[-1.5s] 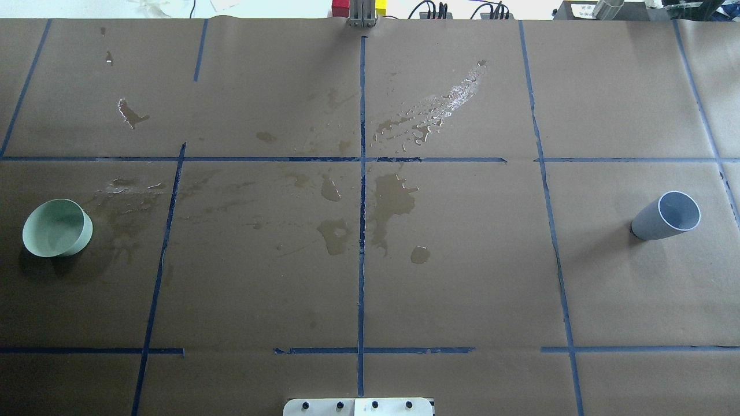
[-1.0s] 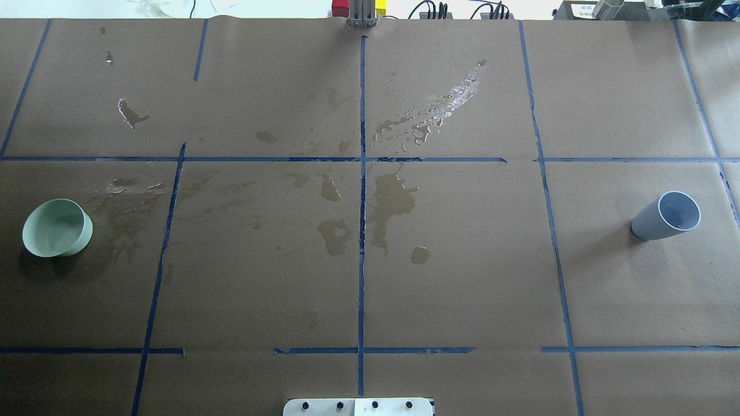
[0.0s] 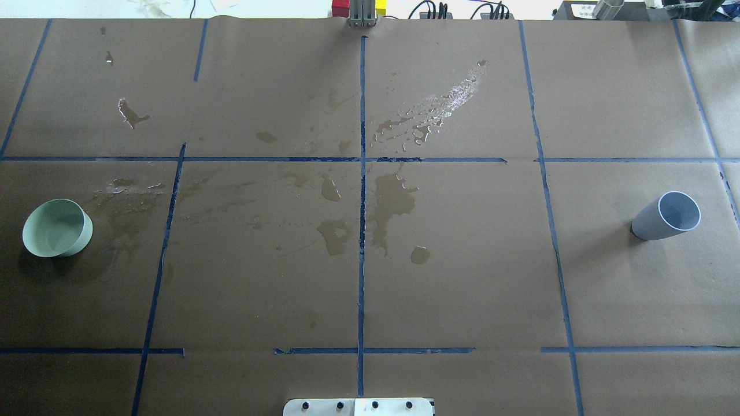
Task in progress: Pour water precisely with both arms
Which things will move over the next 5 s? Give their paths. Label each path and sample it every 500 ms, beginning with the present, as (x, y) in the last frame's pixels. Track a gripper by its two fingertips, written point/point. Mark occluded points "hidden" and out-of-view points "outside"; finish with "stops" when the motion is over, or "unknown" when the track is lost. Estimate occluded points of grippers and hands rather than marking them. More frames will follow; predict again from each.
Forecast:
pale green bowl: (58, 229) (58, 229) (58, 229) (58, 229) (60, 229) (101, 207) (162, 179) (261, 172) (340, 194) (360, 209) (362, 209)
robot's left gripper: outside outside outside/(20, 208) outside/(37, 226) (29, 230)/(36, 230) (67, 217)/(68, 217) (129, 172)/(130, 172) (237, 179)/(238, 179) (313, 199)/(315, 199) (329, 213)/(332, 212) (330, 211)/(342, 210)

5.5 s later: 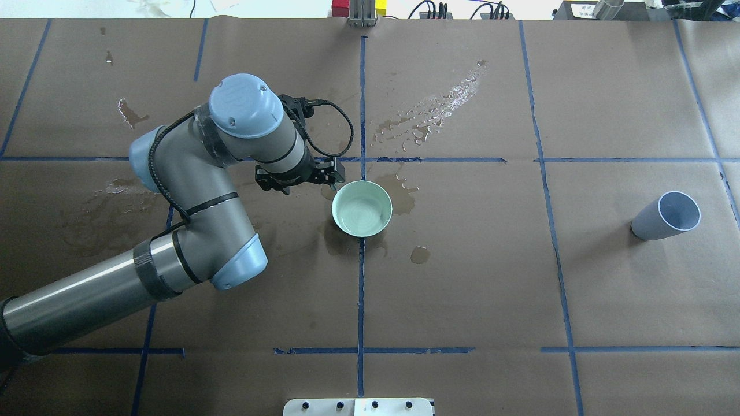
robot's left gripper: (287, 191)/(329, 187) (213, 171)/(259, 173) (192, 168)/(239, 171) stops
robot's right gripper: outside outside (739, 172)/outside (681, 197)/(727, 196) (663, 230)/(708, 225) (661, 239)/(703, 235) (649, 242)/(691, 236) (640, 238)/(682, 231) (636, 232)/(678, 226) (628, 228)/(669, 222) (626, 226)/(667, 220)

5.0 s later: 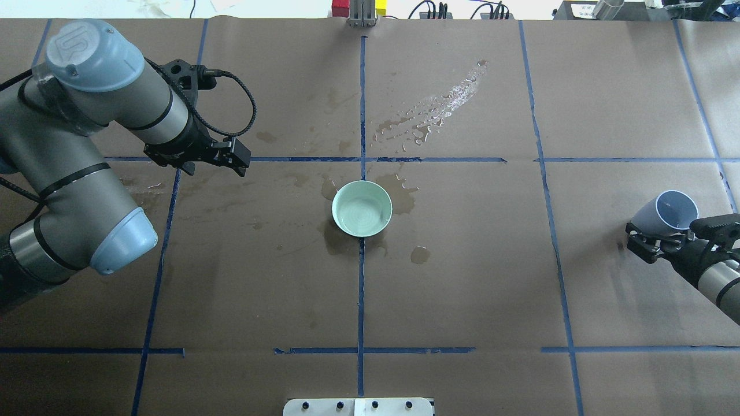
tall blue-grey cup: (664, 215) (664, 215) (664, 212) (663, 202) (661, 191) (630, 174) (584, 154) (511, 135) (444, 140) (428, 161) (417, 170)
robot's right gripper: (626, 226)/(667, 220) (627, 226)/(668, 220) (630, 226)/(671, 220) (633, 219)/(667, 214) (627, 202)/(661, 196) (598, 182)/(633, 171) (540, 167)/(574, 154) (486, 156)/(520, 141) (435, 162)/(468, 145) (423, 180)/(452, 160) (411, 186)/(433, 164)

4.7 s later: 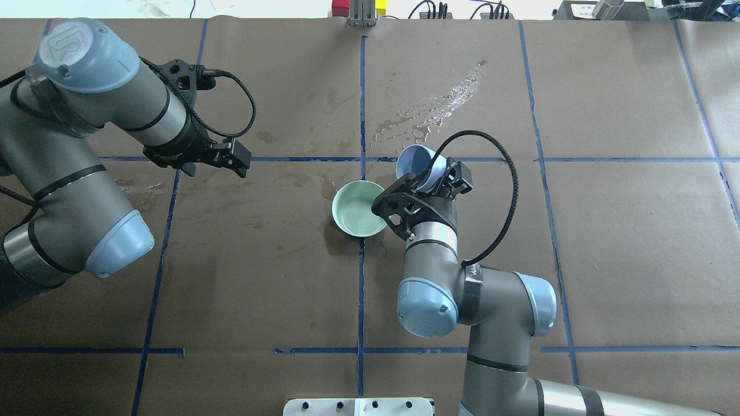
tall blue-grey cup: (423, 169) (413, 171) (407, 172) (408, 172) (408, 171) (408, 171) (405, 168) (404, 159) (414, 147) (438, 132) (478, 129)
robot's right gripper: (422, 183)/(448, 163) (408, 185)/(428, 163) (412, 184)/(426, 159) (413, 183)/(424, 158) (412, 182)/(423, 157) (412, 182)/(423, 157) (409, 180)/(421, 154) (404, 171)/(420, 145) (405, 166)/(432, 143) (433, 156)/(470, 140) (483, 149)/(522, 139)

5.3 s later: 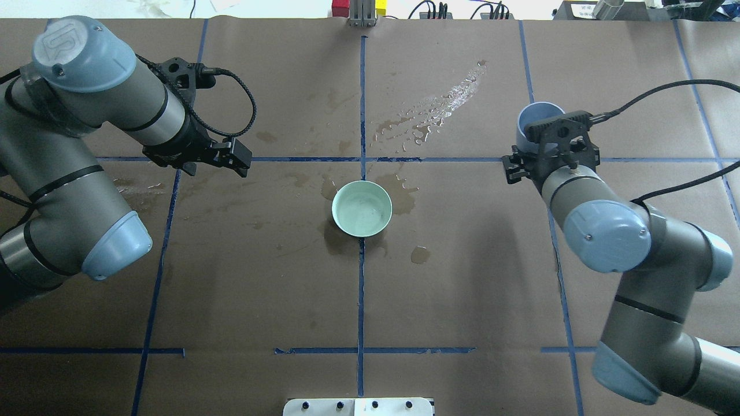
tall blue-grey cup: (540, 129) (606, 146) (631, 158) (652, 170) (656, 175) (657, 180) (655, 185) stops
robot's right gripper: (539, 155)/(577, 147) (582, 166)/(619, 159) (601, 172)/(636, 165) (618, 182)/(651, 176) (620, 185)/(654, 178) (625, 192)/(657, 186) (622, 196)/(653, 190) (621, 197)/(655, 190) (625, 202)/(664, 193) (625, 214)/(662, 204) (646, 232)/(682, 221)

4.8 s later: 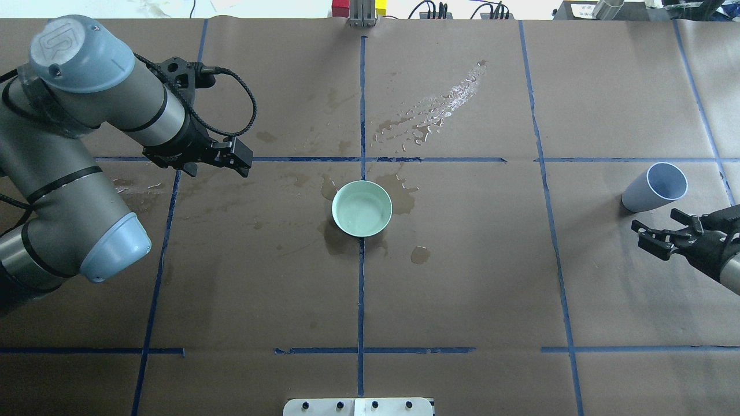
pale green bowl: (362, 209) (362, 209) (362, 209) (362, 209) (362, 209) (362, 209) (362, 209) (362, 209) (366, 211) (367, 201) (312, 170)
robot's left gripper: (196, 171)/(244, 173) (196, 172)/(244, 173) (199, 172)/(247, 172) (208, 180)/(255, 179) (226, 187)/(274, 184) (261, 199)/(308, 194) (297, 209)/(340, 200) (315, 219)/(353, 210) (334, 223)/(344, 220) (334, 206)/(336, 206) (283, 175)/(284, 175)
robot's right gripper: (637, 227)/(673, 216) (670, 235)/(705, 223) (729, 218)/outside outside outside outside outside stops

